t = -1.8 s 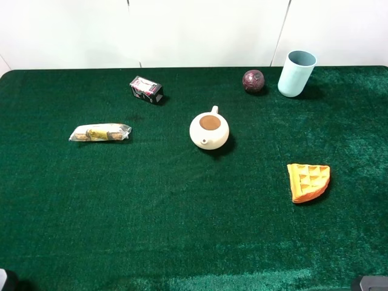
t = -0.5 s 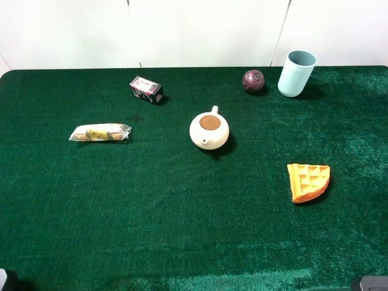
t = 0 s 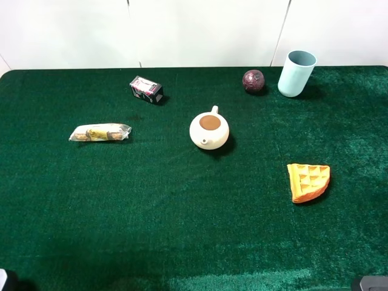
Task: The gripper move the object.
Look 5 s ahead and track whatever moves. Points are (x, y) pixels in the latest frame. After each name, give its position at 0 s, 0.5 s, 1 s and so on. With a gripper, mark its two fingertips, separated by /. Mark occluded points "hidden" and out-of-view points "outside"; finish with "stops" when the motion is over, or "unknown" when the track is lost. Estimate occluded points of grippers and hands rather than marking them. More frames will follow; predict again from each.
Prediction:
black robot gripper: outside outside (0, 59)/(25, 69) (13, 51)/(54, 61) (56, 42)/(102, 54) (90, 46)/(129, 60) (108, 57)/(143, 72) (126, 68)/(157, 84) (132, 76)/(161, 91) (135, 84)/(162, 97) (133, 85)/(162, 99)

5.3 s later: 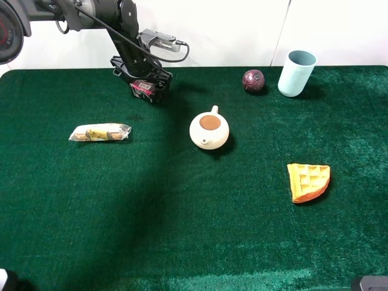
small black and pink box: (146, 90) (147, 90) (146, 87) (145, 72) (153, 63) (168, 50) (193, 56) (227, 71) (258, 80) (283, 100) (298, 120)
black robot gripper: (132, 85)/(162, 99) (135, 87)/(160, 98) (134, 84)/(159, 95) (133, 70)/(159, 82) (140, 63)/(168, 74) (154, 50)/(185, 63) (179, 54)/(209, 69) (212, 67)/(243, 84) (244, 73)/(275, 92) (269, 93)/(298, 112) (285, 112)/(312, 131)

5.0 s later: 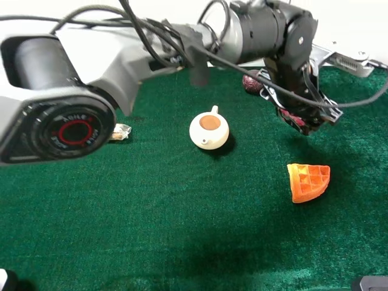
small black and pink box: (297, 119) (308, 130) (310, 137) (312, 139) (311, 140) stops
black robot gripper: (284, 111)/(311, 130) (295, 122)/(320, 141) (298, 129)/(323, 148) (299, 131)/(324, 151) (298, 129)/(325, 151) (295, 126)/(326, 150) (291, 111)/(326, 134) (259, 84)/(300, 110) (243, 47)/(292, 74) (180, 23)/(244, 60) (90, 8)/(172, 60)

